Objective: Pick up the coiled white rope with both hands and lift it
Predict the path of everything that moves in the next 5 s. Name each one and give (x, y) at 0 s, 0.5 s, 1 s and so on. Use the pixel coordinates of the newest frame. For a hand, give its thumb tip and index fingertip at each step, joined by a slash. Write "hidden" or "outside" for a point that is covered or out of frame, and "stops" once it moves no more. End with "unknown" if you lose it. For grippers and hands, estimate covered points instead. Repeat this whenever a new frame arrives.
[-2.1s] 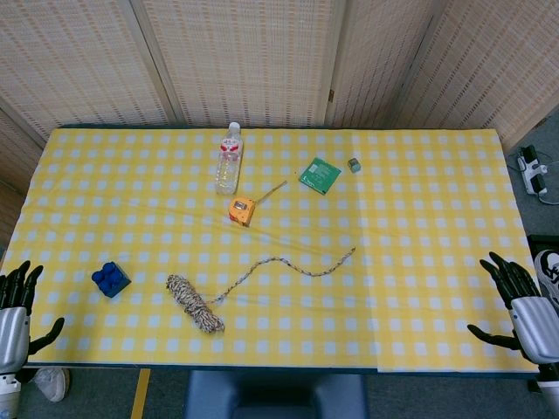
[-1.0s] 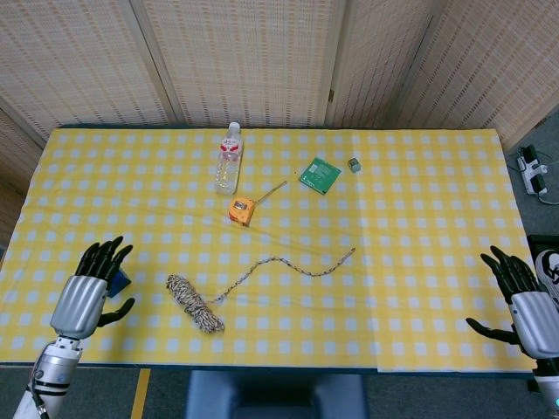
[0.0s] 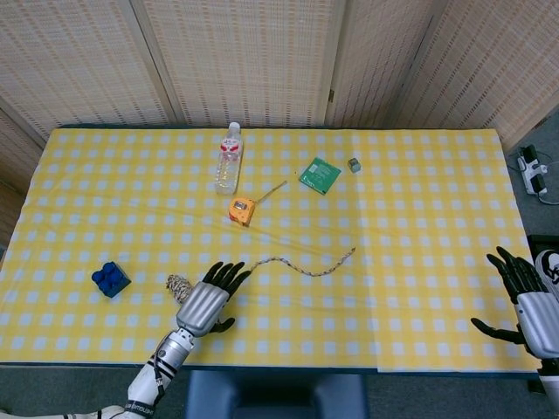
coiled white speckled rope: (204, 299) (194, 305) (187, 307) (187, 306) (187, 301) (188, 292) (191, 290) (189, 289) stops
left robot hand: (233, 319)/(250, 272) (204, 314)/(214, 267) (185, 322)/(188, 272) (184, 331)/(184, 281) (186, 322)/(186, 277) (188, 307)/(191, 267) (203, 299)/(211, 255) (183, 317)/(193, 268) (166, 305)/(174, 259) (167, 312)/(173, 275) (172, 309)/(176, 279)

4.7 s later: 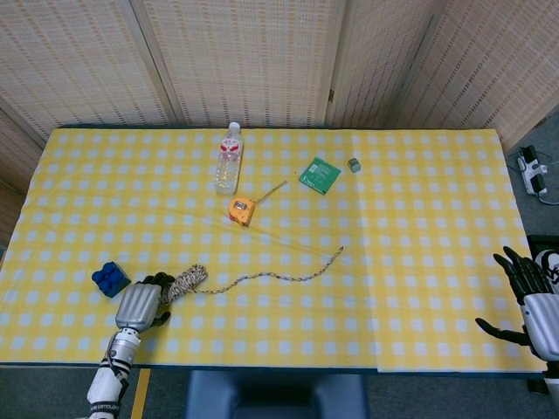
coiled white speckled rope: (188, 285) (190, 285) (189, 285) (194, 284) (197, 275) (201, 277) (200, 280) (200, 280) (198, 280) (198, 279) (203, 273)
left robot hand: (169, 313)/(174, 278) (174, 306)/(177, 279) (174, 299)/(176, 279) (179, 296)/(182, 278) (184, 286)/(186, 265) (189, 289)/(191, 268) (188, 291)/(191, 271) (188, 292)/(191, 272) (187, 292)/(190, 272) (186, 291)/(189, 271) (192, 283)/(194, 263)
right robot hand: (477, 319)/(494, 255) (477, 320)/(495, 256) (476, 319)/(493, 255) (474, 318)/(492, 253) (436, 298)/(434, 254) (366, 280)/(358, 253) (335, 276)/(328, 259) (325, 274)/(319, 263) (323, 271)/(320, 265) (322, 270)/(319, 265) (323, 263)/(320, 258)

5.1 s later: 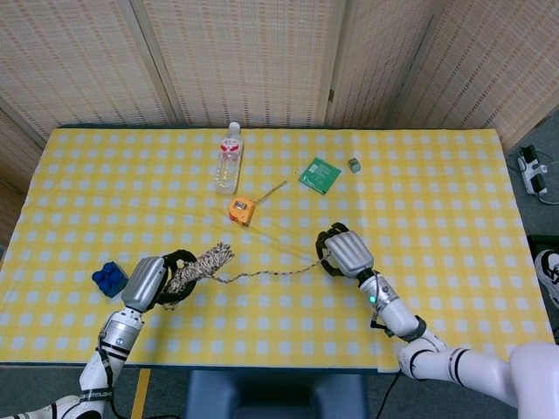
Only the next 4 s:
coiled white speckled rope: (204, 271) (241, 277) (267, 277) (272, 268) (259, 247) (245, 227) (234, 212) (229, 209) (229, 211)
left robot hand: (193, 281)/(195, 261) (230, 288)/(235, 266) (259, 289)/(265, 269) (270, 277)/(274, 257) (258, 255)/(257, 236) (243, 233)/(238, 214) (231, 217)/(224, 197) (226, 215)/(219, 193) (225, 218)/(219, 196)
right robot hand: (323, 262)/(321, 257) (308, 248)/(307, 242) (278, 234)/(277, 227) (272, 239)/(270, 231) (283, 256)/(281, 249) (291, 269)/(289, 262) (298, 275)/(296, 268) (303, 271)/(297, 255) (304, 270)/(293, 240)

